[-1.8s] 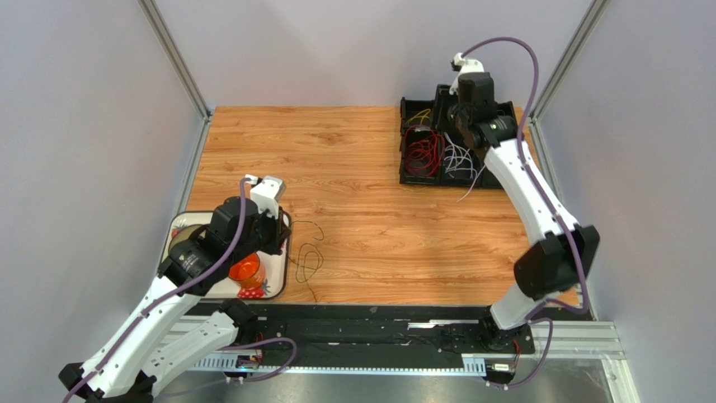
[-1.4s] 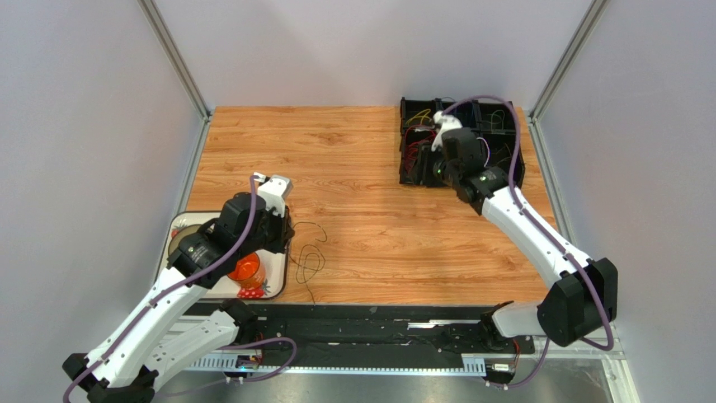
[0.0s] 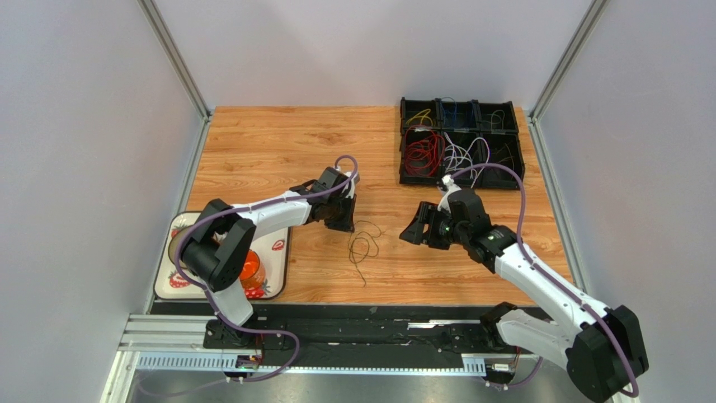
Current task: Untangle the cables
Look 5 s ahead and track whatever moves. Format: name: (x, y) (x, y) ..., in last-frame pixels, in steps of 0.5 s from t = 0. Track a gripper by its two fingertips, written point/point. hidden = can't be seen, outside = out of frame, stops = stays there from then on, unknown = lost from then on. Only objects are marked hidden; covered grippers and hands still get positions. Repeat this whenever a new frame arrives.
thin dark cable: (364, 245) (366, 243) (368, 243) (370, 241) (371, 240) (376, 238) (386, 229) (398, 213) (406, 198) hidden hidden
robot's left gripper: (353, 230)/(353, 230) (355, 233)/(355, 233) (358, 231)/(358, 231) (360, 230)/(360, 230) (360, 230)/(360, 230) (353, 231)/(364, 232) (331, 229)/(348, 232) (291, 234)/(314, 235) (267, 221)/(298, 226) (261, 222)/(293, 227) (258, 222)/(290, 226)
robot's right gripper: (400, 237)/(416, 240) (385, 247)/(400, 253) (369, 253)/(382, 261) (366, 248)/(377, 254) (368, 247)/(370, 247) (376, 248)/(376, 248) (399, 236)/(399, 236) (410, 218)/(410, 218) (430, 196)/(430, 196) (473, 152)/(473, 152) (497, 120)/(497, 120)

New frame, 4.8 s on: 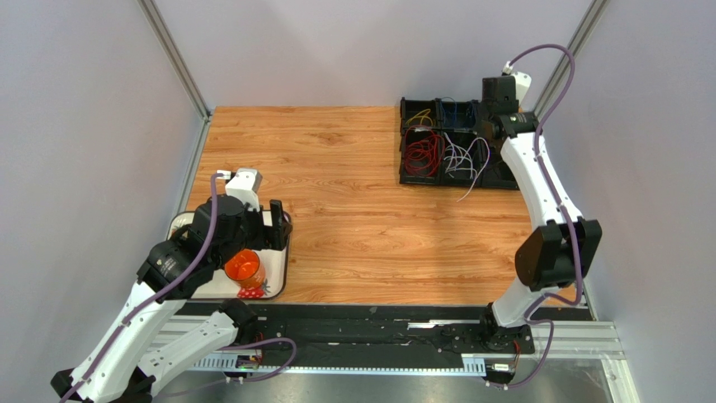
robot's left gripper: (259, 222)/(291, 226) (256, 222)/(288, 226) (243, 226)/(277, 227) stops
robot's right gripper: (490, 130)/(490, 130) (502, 111)/(502, 111) (509, 110)/(509, 110) (509, 99)/(509, 99) (499, 92)/(516, 104) (496, 95)/(511, 107) (486, 146)/(499, 156) (484, 158)/(492, 163) (489, 151)/(491, 153) (488, 153)/(492, 156) (490, 154)/(495, 157)

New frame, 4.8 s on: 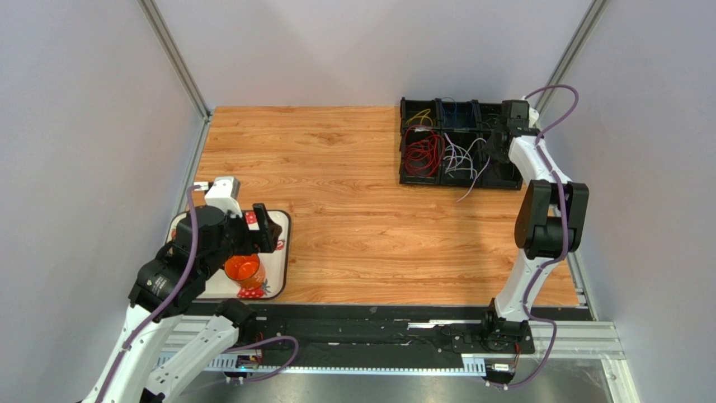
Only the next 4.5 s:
robot's right gripper: (489, 153)/(494, 156) (489, 157)/(494, 160) (489, 154)/(489, 154) (490, 133)/(490, 133) (477, 127)/(477, 127) (458, 140)/(458, 140) (446, 147)/(446, 147) (458, 139)/(463, 141) (470, 155)/(478, 158) (465, 183)/(473, 187)

